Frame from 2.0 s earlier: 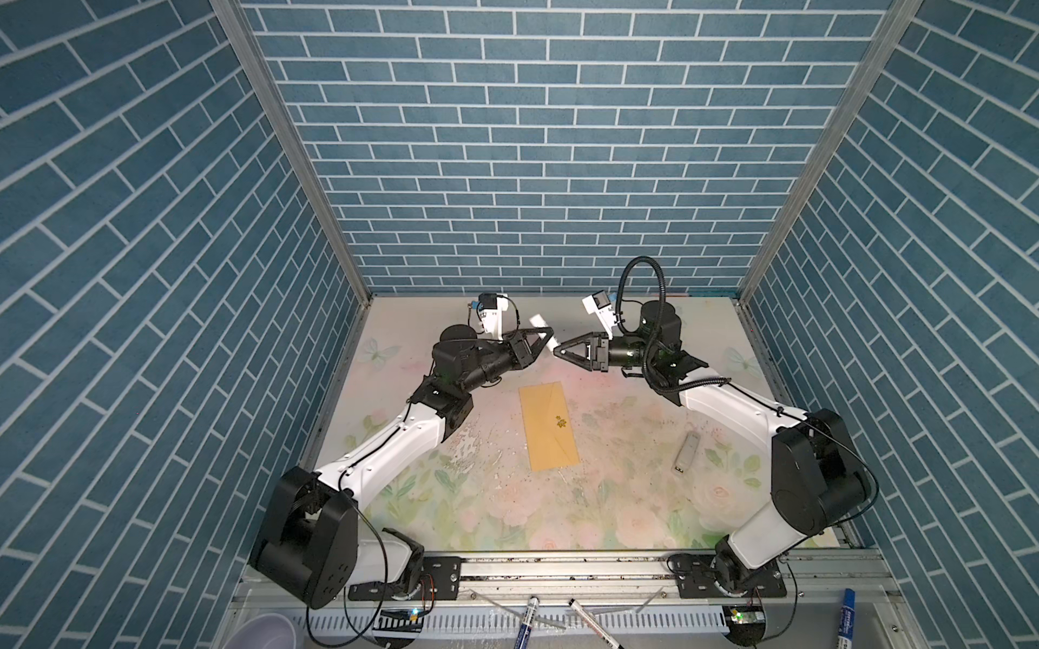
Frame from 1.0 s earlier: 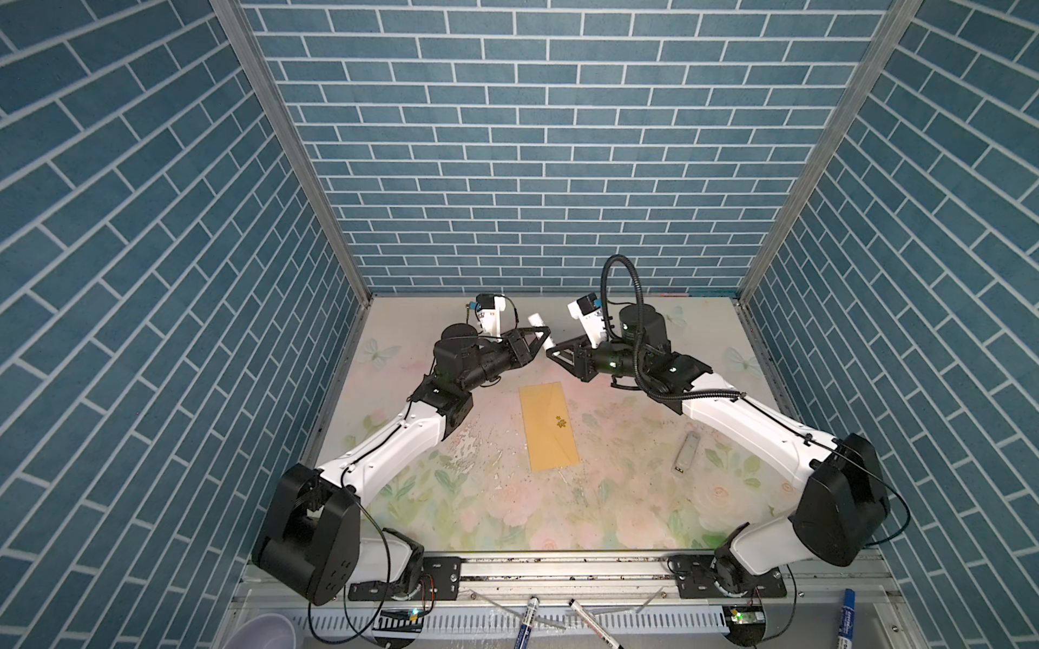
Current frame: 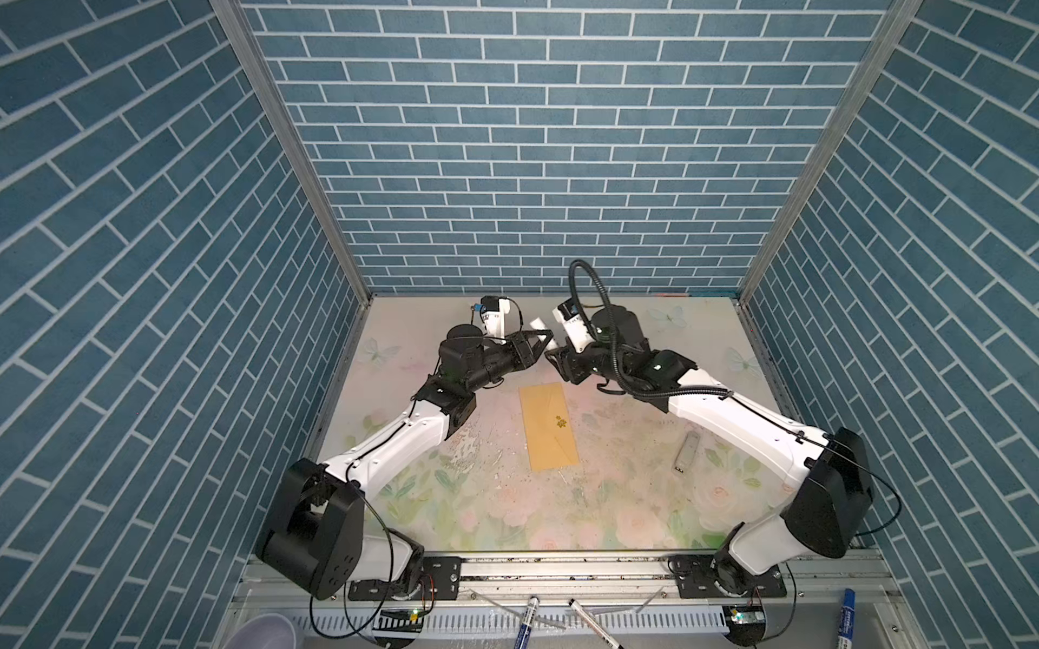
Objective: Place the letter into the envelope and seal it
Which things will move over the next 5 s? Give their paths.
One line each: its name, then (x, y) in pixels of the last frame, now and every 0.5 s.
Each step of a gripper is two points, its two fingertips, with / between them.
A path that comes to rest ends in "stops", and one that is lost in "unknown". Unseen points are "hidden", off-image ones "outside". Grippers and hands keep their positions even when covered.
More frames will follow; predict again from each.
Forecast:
robot's right gripper: (548, 353)/(567, 340) (551, 357)/(559, 350) (550, 358)/(554, 355) (551, 357)/(556, 353) (548, 348)/(557, 342) (549, 350)/(564, 340) (555, 356)/(566, 347) (557, 356)/(561, 352) (553, 353)/(562, 347) (552, 349)/(561, 343) (567, 353)/(589, 338)

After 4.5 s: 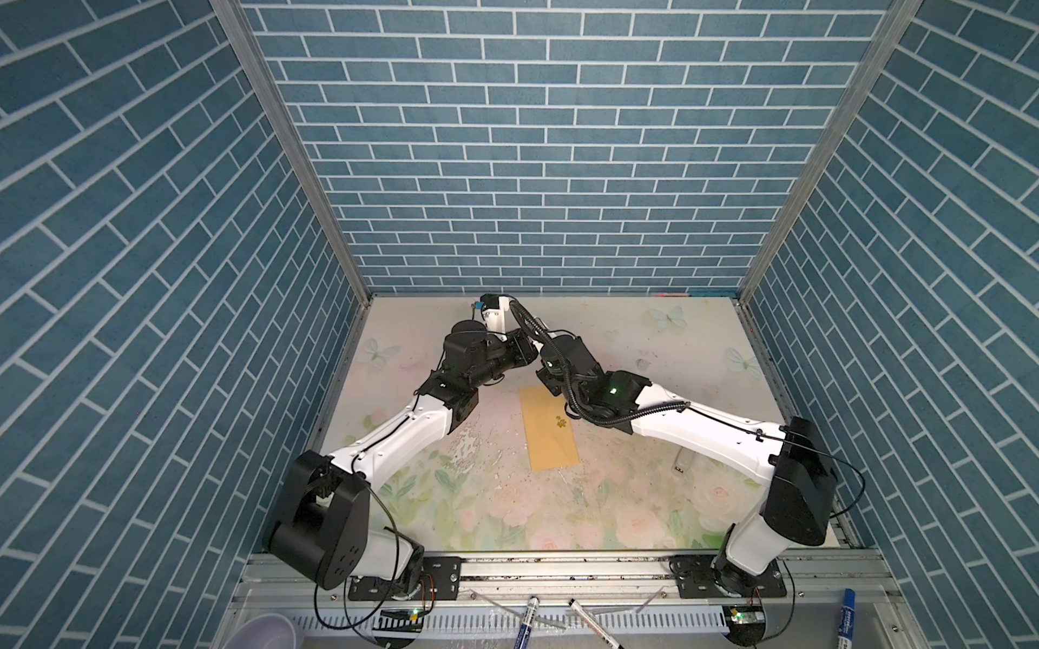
robot's left gripper: (543, 333)/(550, 331) (546, 332)/(553, 332) (537, 344)/(546, 350) (544, 357)/(552, 367) (545, 357)/(553, 366) (546, 357)/(554, 367) (546, 359)/(554, 368) stops
robot's right gripper: (552, 349)/(561, 343) (567, 353)/(588, 338) (565, 360)/(584, 342) (559, 363)/(575, 344) (545, 359)/(560, 342) (540, 362)/(550, 350) (542, 359)/(548, 352) (543, 361)/(549, 354) (543, 361)/(548, 355) (557, 351)/(570, 340) (639, 332)/(663, 328)

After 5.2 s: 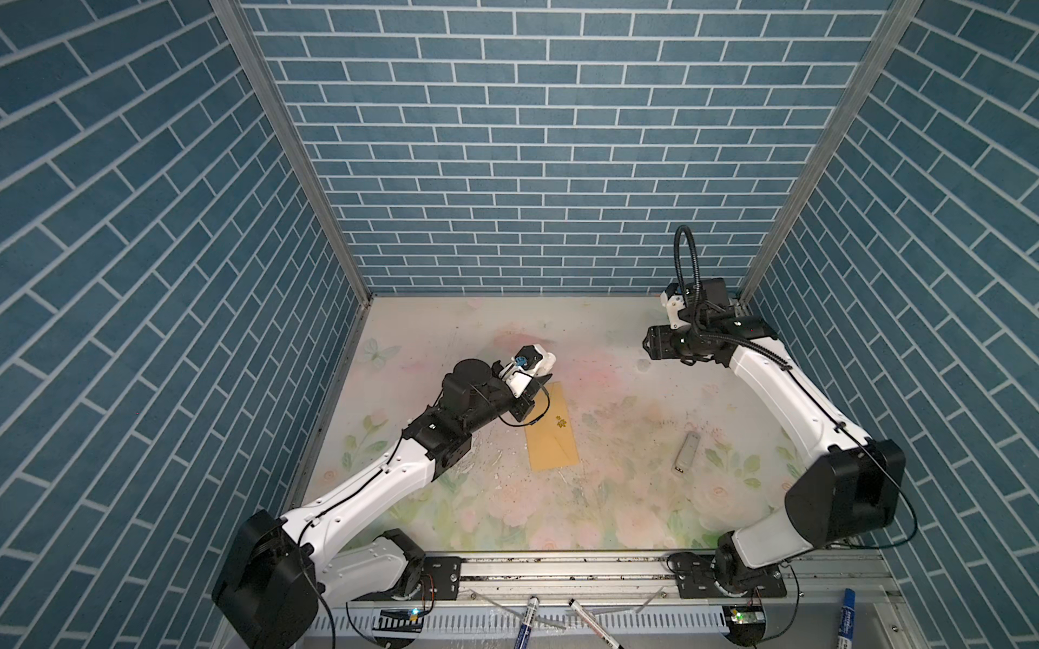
small clear cap: (643, 363) (643, 363) (643, 363) (643, 363) (643, 363) (643, 363) (642, 339) (606, 339) (586, 350) (572, 361) (560, 370)
robot's right gripper: (644, 344)/(670, 343) (636, 346)/(659, 345) (640, 361)/(657, 360) (640, 365)/(653, 364) (640, 366)/(650, 365) (641, 367)/(649, 366) (640, 345)/(648, 345) (607, 334)/(614, 332) (580, 345)/(585, 342) (562, 363)/(567, 359) (559, 371)/(563, 367)

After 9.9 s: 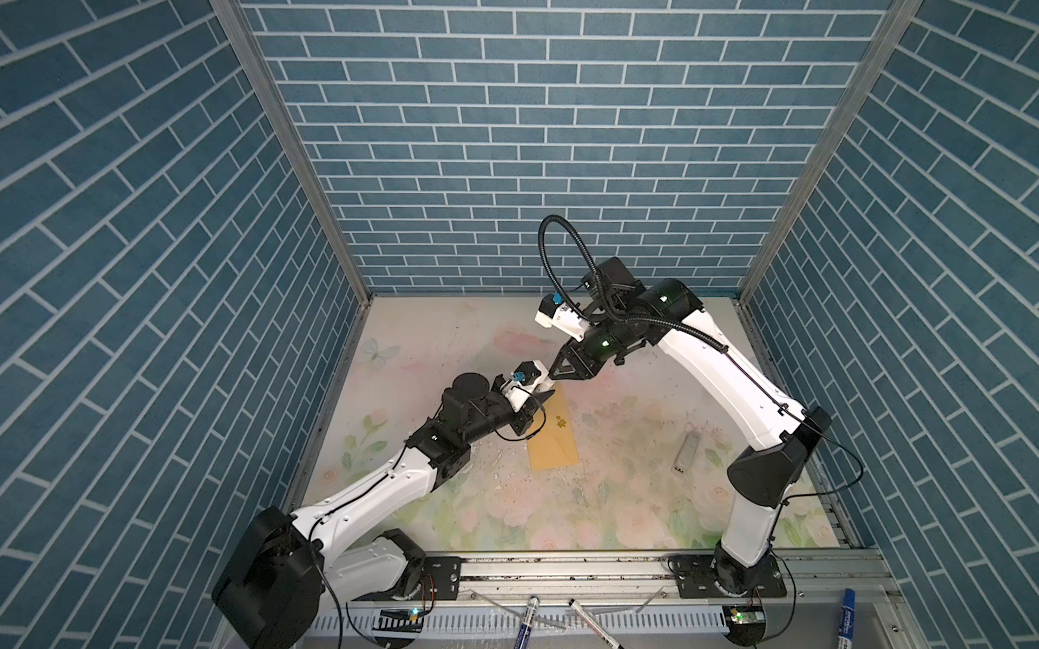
white glue stick: (544, 386) (543, 387) (542, 388) (541, 388) (540, 388) (541, 382) (547, 366) (550, 363) (552, 362) (582, 356) (619, 349)
small clear cap: (550, 376) (549, 378) (548, 380) (547, 380) (545, 380) (545, 373) (548, 356) (550, 352) (552, 351) (582, 354) (619, 359)
robot's left gripper: (547, 382)/(554, 392) (545, 383)/(553, 393) (543, 386)/(551, 396) (538, 396)/(546, 406) (537, 398)/(544, 407) (544, 378)/(552, 388) (554, 372)/(561, 379) (561, 370)/(568, 377) (560, 370)/(567, 377) (552, 364)/(568, 377) (531, 359)/(560, 380)
robot's right gripper: (550, 377)/(556, 370) (549, 379)/(554, 373) (547, 383)/(551, 378) (542, 392)/(547, 389) (540, 393)/(544, 389) (538, 366)/(550, 353) (559, 373)/(573, 351) (546, 370)/(558, 354) (543, 365)/(548, 359) (555, 360)/(561, 354) (612, 330)/(620, 328)

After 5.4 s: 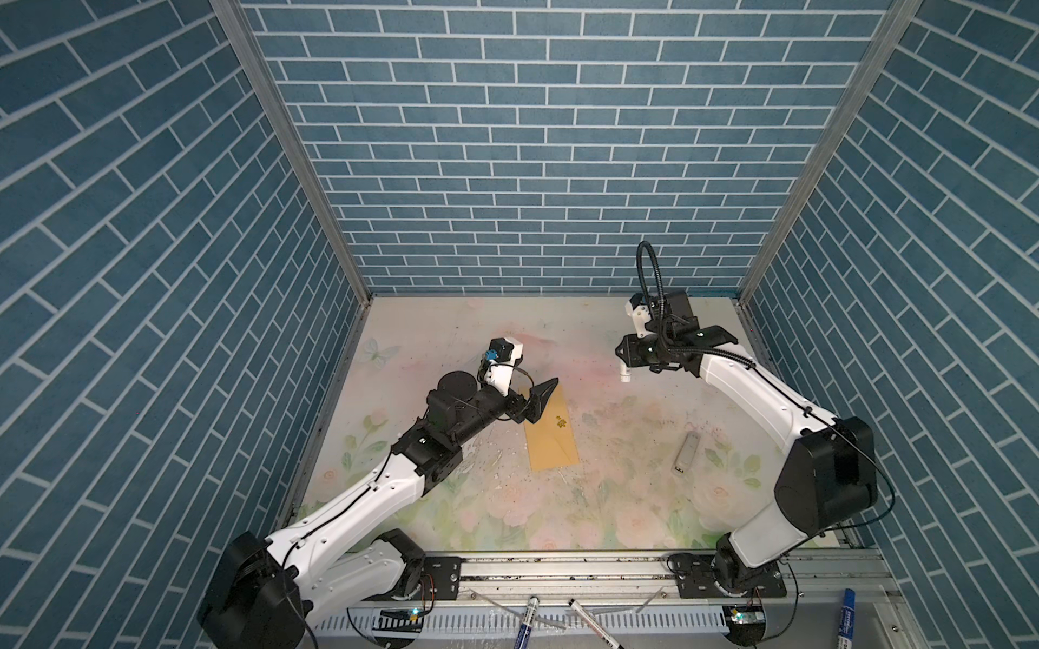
white glue stick: (625, 367) (625, 382) (623, 389) stops
small clear cap: (625, 378) (626, 394) (625, 400) (624, 405) stops
robot's left gripper: (524, 358)/(558, 381) (522, 358)/(557, 380) (521, 357)/(556, 380) (521, 357)/(556, 380) (521, 358)/(555, 381) (520, 358)/(555, 380) (519, 361)/(554, 382) (518, 360)/(553, 381) (518, 360)/(553, 381) (502, 359)/(541, 377) (424, 356)/(471, 356)
robot's right gripper: (618, 351)/(627, 350) (619, 370)/(627, 370) (617, 378)/(625, 378) (616, 383)/(624, 383) (616, 385)/(624, 386) (616, 386)/(624, 387) (615, 387)/(623, 388) (614, 387)/(625, 389) (611, 386)/(625, 389) (612, 382)/(631, 386) (644, 326)/(679, 330)

